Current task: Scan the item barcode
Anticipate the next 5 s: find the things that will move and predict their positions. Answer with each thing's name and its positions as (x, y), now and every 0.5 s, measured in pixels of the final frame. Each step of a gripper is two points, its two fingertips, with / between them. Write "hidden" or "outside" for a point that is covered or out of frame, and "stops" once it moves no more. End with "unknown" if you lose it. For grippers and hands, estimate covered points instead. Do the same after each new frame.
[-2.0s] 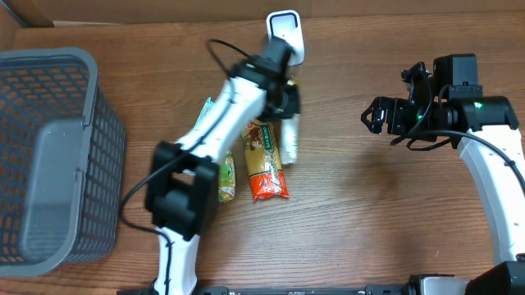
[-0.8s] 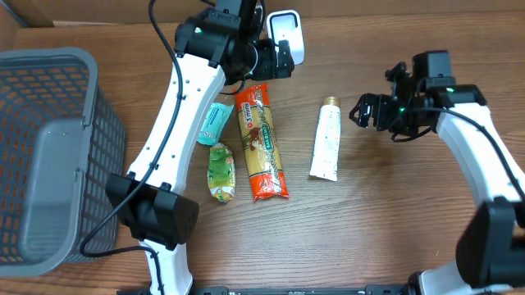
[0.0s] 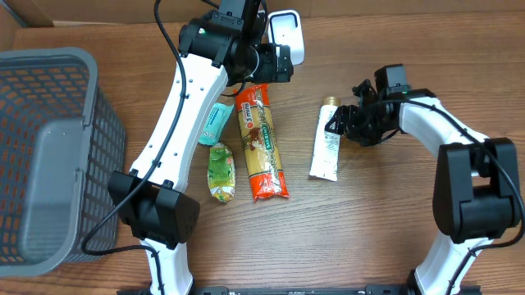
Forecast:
white tube with gold cap: (326, 138) (318, 139) (312, 132) (310, 112) (309, 85) (309, 53) (308, 21) (311, 26) (313, 30) (316, 34) (374, 89)
left gripper: (290, 77)/(290, 51) (276, 71)/(272, 46) (250, 64)/(241, 39) (241, 67)/(232, 42) (226, 72)/(218, 48) (208, 80)/(200, 56) (190, 87)/(183, 64) stops
right gripper: (326, 126)/(330, 130) (315, 130)/(319, 133) (308, 127)/(313, 130) (303, 109)/(307, 113) (300, 82)/(305, 87) (299, 49)/(304, 55) (297, 16)/(304, 23) (300, 21)/(306, 27) (302, 25)/(309, 32) (305, 29)/(312, 36) (374, 78)/(380, 88)

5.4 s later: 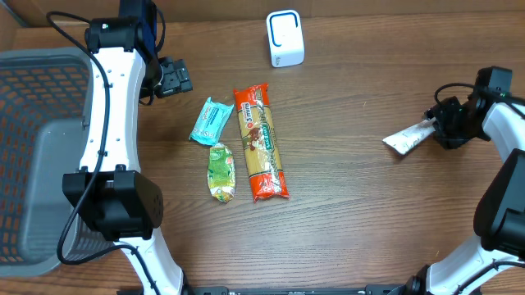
white tube with gold cap: (420, 133) (426, 137) (432, 141) stops
spaghetti pack with orange ends: (261, 142) (261, 142) (261, 142) (261, 142) (261, 142) (261, 141) (261, 139) (281, 134) (301, 128) (310, 126) (312, 127)
teal packet: (212, 121) (212, 121) (212, 121) (212, 121) (212, 121) (202, 130) (192, 138) stops
right gripper: (428, 117)/(434, 129) (345, 119)/(349, 131) (261, 121)/(265, 133) (238, 152)/(250, 157) (244, 156)/(267, 147) (245, 152)/(267, 141) (246, 147)/(267, 135) (276, 138)/(290, 132) (306, 129)/(313, 130) (317, 124)/(321, 128) (315, 123)/(319, 127)

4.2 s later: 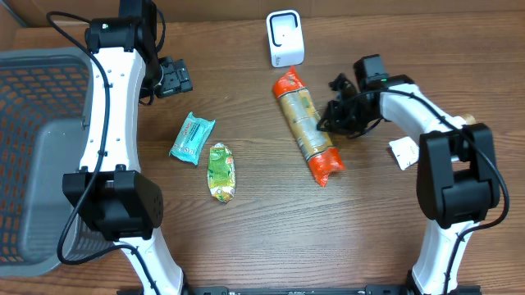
spaghetti pack with orange ends: (308, 126) (311, 127) (313, 127) (311, 129) (296, 138) (298, 112) (303, 79) (306, 54) (299, 63) (292, 56) (286, 38)
right gripper: (318, 125)/(322, 129) (316, 124)/(321, 128) (315, 122)/(319, 127) (305, 122)/(311, 127) (294, 130)/(301, 134) (297, 103)/(302, 107) (304, 67)/(307, 73) (307, 43)/(309, 49) (298, 62)/(302, 70) (291, 59)/(296, 67) (285, 39)/(291, 47)

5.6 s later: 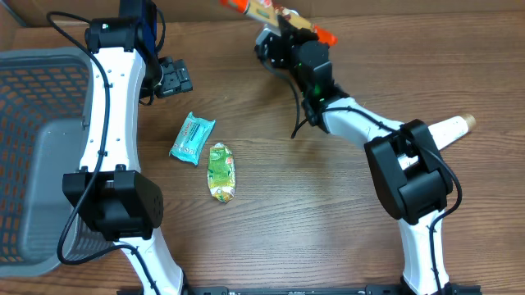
white tube with gold cap: (432, 141) (432, 141) (432, 141) (432, 141) (432, 141) (432, 141) (432, 141) (433, 139) (438, 146) (441, 151) (441, 151)
spaghetti pack with orange ends: (278, 16) (281, 9) (265, 13) (264, 5) (267, 12) (272, 9) (374, 30) (427, 84) (427, 113) stops
right gripper: (279, 16)/(285, 23) (280, 8)/(287, 16) (270, 13)/(277, 20) (266, 3)/(274, 11) (269, 12)/(277, 18) (273, 8)/(281, 16) (376, 20)/(381, 29) (437, 66)/(442, 78) (418, 87)/(431, 104) (325, 112)/(339, 125) (236, 149)/(244, 159)

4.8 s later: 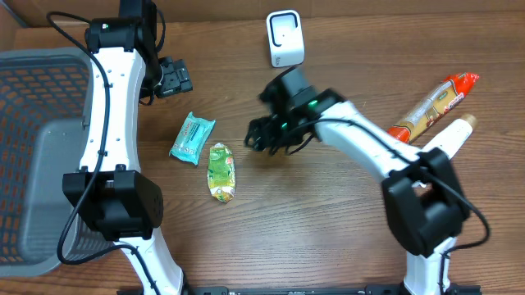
green pouch: (221, 172) (221, 172) (222, 172) (247, 170) (269, 161) (287, 144) (280, 149) (280, 149) (282, 150) (294, 149) (299, 147)
right gripper: (245, 141)/(255, 148) (223, 161)/(228, 176) (225, 162)/(229, 178) (249, 157)/(255, 171) (268, 151)/(275, 162) (277, 143)/(287, 151) (267, 145)/(281, 151) (294, 131)/(302, 137) (281, 154)/(288, 158) (291, 153)/(298, 158) (291, 154)/(299, 159)

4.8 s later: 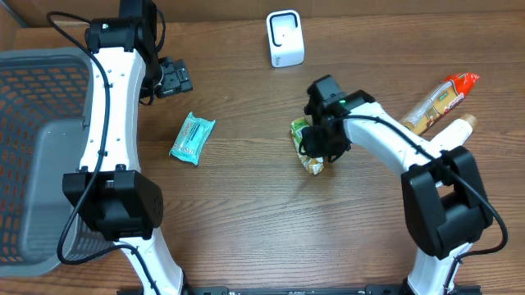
green pouch: (307, 146) (288, 150) (290, 152) (290, 153) (290, 153) (299, 146) (277, 148) (285, 156) stops
right gripper: (300, 148)/(308, 154) (276, 161)/(287, 167) (303, 131)/(312, 137) (298, 138)/(307, 145) (285, 154)/(295, 161) (290, 149)/(299, 157) (271, 156)/(281, 164) (271, 168)/(283, 174) (278, 154)/(291, 163) (281, 157)/(294, 160) (280, 159)/(294, 157)

